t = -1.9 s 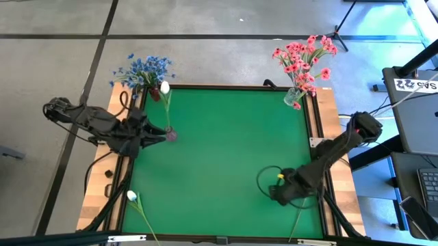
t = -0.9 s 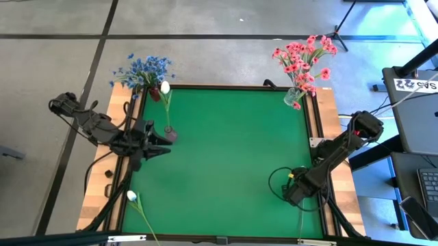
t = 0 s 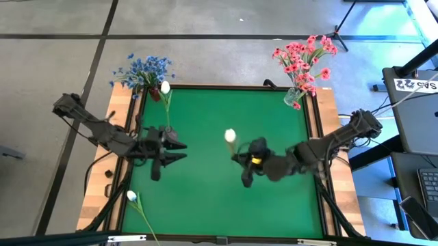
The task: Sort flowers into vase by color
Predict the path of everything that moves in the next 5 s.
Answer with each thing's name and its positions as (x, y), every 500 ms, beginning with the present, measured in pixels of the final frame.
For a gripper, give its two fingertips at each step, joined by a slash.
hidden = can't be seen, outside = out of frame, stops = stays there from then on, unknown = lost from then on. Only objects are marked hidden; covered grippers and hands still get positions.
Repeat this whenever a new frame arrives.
white tulip with green stem: (233, 150) (218, 149) (213, 148) (203, 138) (161, 115) (155, 111) (158, 107) (163, 110) (165, 106) stops
robot's left gripper: (186, 147)/(185, 155) (204, 142)/(205, 152) (213, 139)/(214, 149) (212, 140)/(212, 141) (157, 103)/(157, 103) (157, 102)/(157, 102) (157, 98)/(158, 98) (159, 101)/(162, 102) (157, 116)/(161, 118) (157, 157)/(160, 159) (147, 202)/(153, 203)
robot's right gripper: (235, 159)/(235, 159) (218, 152)/(218, 152) (213, 155)/(213, 155) (212, 154)/(214, 148) (219, 151)/(221, 140) (219, 149)/(222, 139) (219, 149)/(222, 139) (219, 150)/(222, 140) (220, 151)/(223, 141) (224, 153)/(227, 143) (230, 144)/(233, 133)

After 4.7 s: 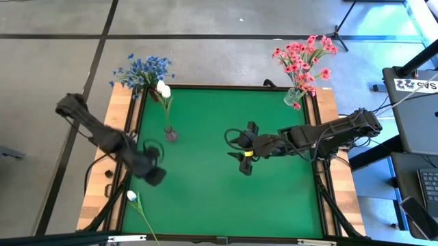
white tulip with green stem: (142, 213) (142, 213) (142, 213) (147, 212) (153, 210) (158, 209) (160, 198) (165, 158) (169, 117) (161, 103) (164, 107)
robot's left gripper: (154, 178)/(158, 181) (133, 212)/(140, 213) (136, 208)/(142, 208) (144, 203)/(150, 203) (161, 199)/(167, 199) (156, 197)/(161, 197) (158, 191)/(163, 191) (183, 174)/(183, 174) (172, 111)/(173, 111) (162, 95)/(162, 95) (167, 99)/(167, 99)
robot's right gripper: (227, 153)/(230, 142) (232, 145)/(233, 134) (235, 147)/(236, 136) (236, 146)/(237, 135) (235, 143)/(236, 132) (233, 142)/(234, 132) (233, 142)/(234, 132) (234, 130)/(237, 118) (232, 124)/(234, 112) (233, 132)/(236, 120) (232, 132)/(237, 121)

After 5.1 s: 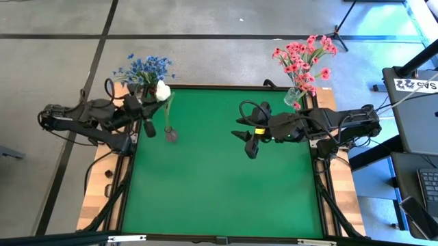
robot's left gripper: (166, 100)/(166, 100) (166, 105)/(166, 105) (164, 107)/(166, 110) (156, 121)/(157, 127) (156, 122)/(157, 128) (160, 130)/(158, 138) (163, 130)/(162, 138) (164, 133)/(162, 140) (170, 142)/(168, 149) stops
robot's right gripper: (232, 132)/(237, 122) (227, 133)/(232, 123) (226, 133)/(231, 123) (226, 133)/(230, 123) (227, 115)/(230, 103) (254, 115)/(254, 112) (279, 123)/(279, 123) (289, 113)/(289, 113) (287, 120)/(287, 120) (275, 132)/(275, 132) (274, 142)/(274, 142)

